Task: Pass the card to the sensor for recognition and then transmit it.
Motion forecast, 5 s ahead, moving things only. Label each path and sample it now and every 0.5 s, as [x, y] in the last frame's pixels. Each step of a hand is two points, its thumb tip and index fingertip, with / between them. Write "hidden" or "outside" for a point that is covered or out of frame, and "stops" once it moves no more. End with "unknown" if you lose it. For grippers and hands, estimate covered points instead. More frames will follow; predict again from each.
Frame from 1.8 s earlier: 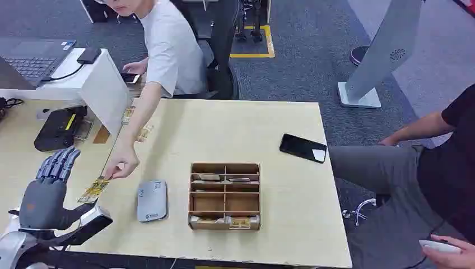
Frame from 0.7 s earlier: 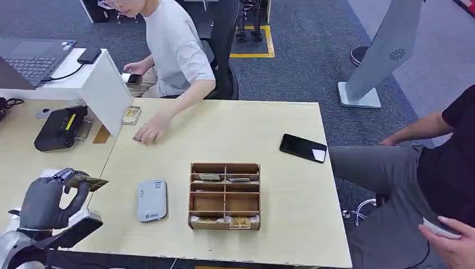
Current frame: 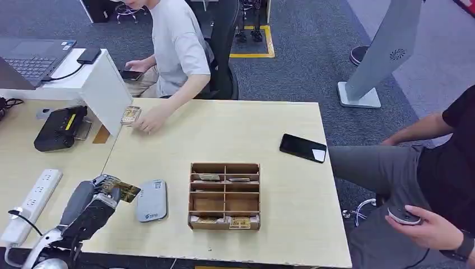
gold printed card: [121, 189] [127, 179] [129, 186] [131, 192] [132, 197] [133, 202] [134, 205] [135, 202] [111, 167] [84, 133] [71, 116]
gold printed card: [142, 124] [139, 112] [135, 113] [131, 113] stops
dark smartphone: [130, 75] [131, 77] [131, 67] [131, 57] [129, 53] [124, 52] [118, 53] hidden hidden hidden hidden
white handheld controller: [405, 217] [390, 218] [385, 227] [380, 235] [376, 238] [371, 238] [369, 236] [403, 226] [419, 203] [405, 182] [387, 172]
robot hand: [115, 190]/[111, 179] [122, 180]/[110, 172] [123, 186]/[112, 178] [123, 192]/[115, 184] [125, 197]/[117, 189] [127, 201]/[119, 193] [128, 204]/[120, 196] [131, 202]/[123, 196] [106, 169]/[96, 164] [79, 135]/[66, 130] [67, 118]/[55, 111]
right hand of person in white: [137, 123]/[133, 127] [140, 110]/[134, 111] [137, 107]/[133, 113] [134, 104]/[132, 115] [132, 103]/[130, 116] [130, 104]/[128, 117] [130, 104]/[128, 117] [132, 105]/[134, 118] [132, 105]/[133, 117] [125, 102]/[128, 115] [107, 100]/[112, 114]
left hand of person in white: [126, 65]/[125, 73] [127, 65]/[126, 74] [126, 56]/[126, 66] [126, 48]/[125, 57] [121, 45]/[121, 54] [113, 45]/[115, 53] [106, 47]/[110, 54] outside [80, 46]/[85, 51] outside outside
right hand of person in black (with watch): [406, 207]/[386, 217] [390, 210]/[373, 221] [385, 218]/[370, 230] [379, 226]/[366, 239] [374, 230]/[362, 242] [369, 230]/[357, 242] [368, 228]/[356, 239] [405, 220]/[383, 225] [418, 193]/[398, 200] [402, 171]/[387, 177] [386, 166]/[372, 166]

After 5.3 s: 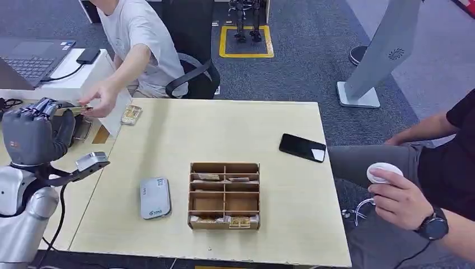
gold printed card: [69, 111] [76, 111] [104, 111] [131, 113] stops
white handheld controller: [385, 176] [393, 187] [427, 175] [459, 161] [448, 173] [421, 178] [405, 179] [403, 176] [400, 172] stops
robot hand: [68, 114]/[65, 105] [77, 117]/[79, 104] [93, 128]/[65, 83] [123, 162]/[106, 112] [173, 222]/[180, 170] [174, 241]/[187, 198] [175, 246]/[187, 205] [183, 241]/[191, 198] [191, 235]/[196, 192] [197, 235]/[202, 190] [202, 240]/[209, 195]
right hand of person in white: [79, 103]/[84, 114] [92, 111]/[91, 117] [118, 108]/[118, 113] [138, 107]/[139, 113] [135, 109]/[134, 116] [135, 109]/[132, 115] [133, 108]/[131, 113] stops
left hand of person in white: outside outside outside outside [88, 36]/[86, 45] [92, 38]/[89, 47] [93, 32]/[88, 44] stops
right hand of person in black (with watch): [387, 172]/[370, 171] [393, 183]/[375, 182] [427, 172]/[410, 169] [459, 157]/[443, 154] [448, 170]/[431, 167] [423, 176]/[405, 173] [407, 178]/[390, 175] [407, 174]/[388, 172] [407, 169]/[386, 168] [410, 168]/[390, 166] [410, 170]/[391, 168]

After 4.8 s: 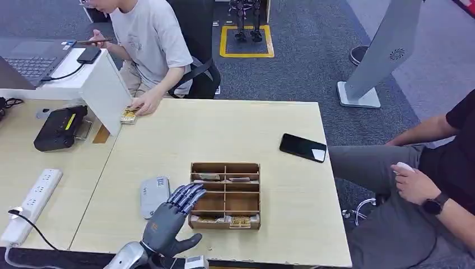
gold printed card: [209, 221] [209, 221] [209, 221] [209, 221] [209, 221] [209, 221] [209, 221] [206, 224] [201, 220] [194, 205] [187, 191]
dark smartphone: [94, 41] [96, 39] [94, 43] [93, 46] [94, 46] [88, 48] [75, 45] [97, 33] [124, 29] [123, 45] [122, 61]
white handheld controller: [405, 171] [402, 172] [402, 172] [402, 172] [402, 172] [400, 173] [400, 175] [404, 173] [413, 169] [424, 163] [435, 158]
robot hand: [200, 236]/[206, 191] [206, 246]/[215, 201] [204, 245]/[213, 202] [202, 245]/[212, 203] [201, 244]/[212, 204] [202, 244]/[212, 203] [202, 242]/[211, 205] [202, 235]/[207, 214] [196, 222]/[200, 216] [186, 206]/[191, 200] [176, 190]/[182, 185]
right hand of person in white: [133, 104]/[129, 110] [134, 104]/[131, 114] [141, 94]/[138, 103] [148, 83]/[145, 91] [156, 82]/[157, 93] [146, 85]/[145, 95] [140, 88]/[140, 95] [154, 84]/[154, 93] [167, 85]/[167, 97] [161, 98]/[159, 111] [154, 111]/[152, 126]
left hand of person in white: [95, 30]/[89, 41] [97, 28]/[91, 39] [94, 31]/[89, 42] [91, 34]/[86, 45] [88, 37]/[88, 47] [86, 44]/[87, 50] [68, 37]/[70, 46] [94, 24]/[93, 35] [126, 21]/[122, 34] [121, 38]/[120, 49] [116, 54]/[118, 64]
right hand of person in black (with watch): [412, 169]/[392, 166] [408, 171]/[389, 169] [409, 171]/[389, 168] [409, 170]/[390, 167] [408, 170]/[389, 167] [408, 171]/[388, 169] [407, 172]/[388, 172] [411, 171]/[392, 171] [419, 166]/[400, 166] [428, 161]/[409, 161] [437, 155]/[419, 155]

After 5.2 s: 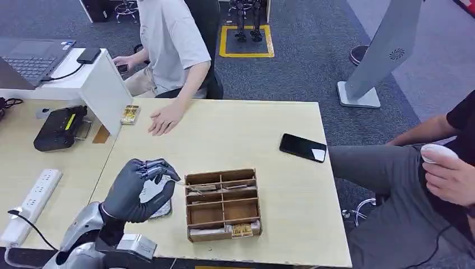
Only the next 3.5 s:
gold printed card: [185, 185] [147, 151] [129, 152] [127, 148] [128, 132] [130, 116] [129, 113] [133, 112]
dark smartphone: [122, 68] [126, 70] [128, 77] [123, 71] [111, 56] [98, 42] [96, 31] [103, 26]
white handheld controller: [439, 156] [424, 172] [423, 174] [425, 175] hidden hidden hidden hidden
robot hand: [171, 184]/[178, 178] [137, 146]/[144, 140] [120, 140]/[129, 136] [111, 144]/[117, 141] [74, 163]/[65, 165] [37, 183]/[14, 188] outside outside
right hand of person in white: [151, 116]/[148, 132] [154, 127]/[155, 138] [134, 144]/[138, 169] [137, 154]/[133, 158] [138, 133]/[134, 139] [138, 113]/[135, 120] [137, 106]/[134, 117] [138, 104]/[139, 117]
left hand of person in white: [114, 60]/[117, 70] [118, 63]/[122, 73] [121, 70]/[125, 80] [115, 63]/[119, 74] [107, 49]/[107, 59] [99, 34]/[94, 44] [99, 25]/[92, 34] [109, 20]/[98, 29]
right hand of person in black (with watch): [441, 153]/[422, 152] [427, 169]/[410, 169] [428, 172]/[410, 172] [430, 173]/[412, 172] outside outside outside outside

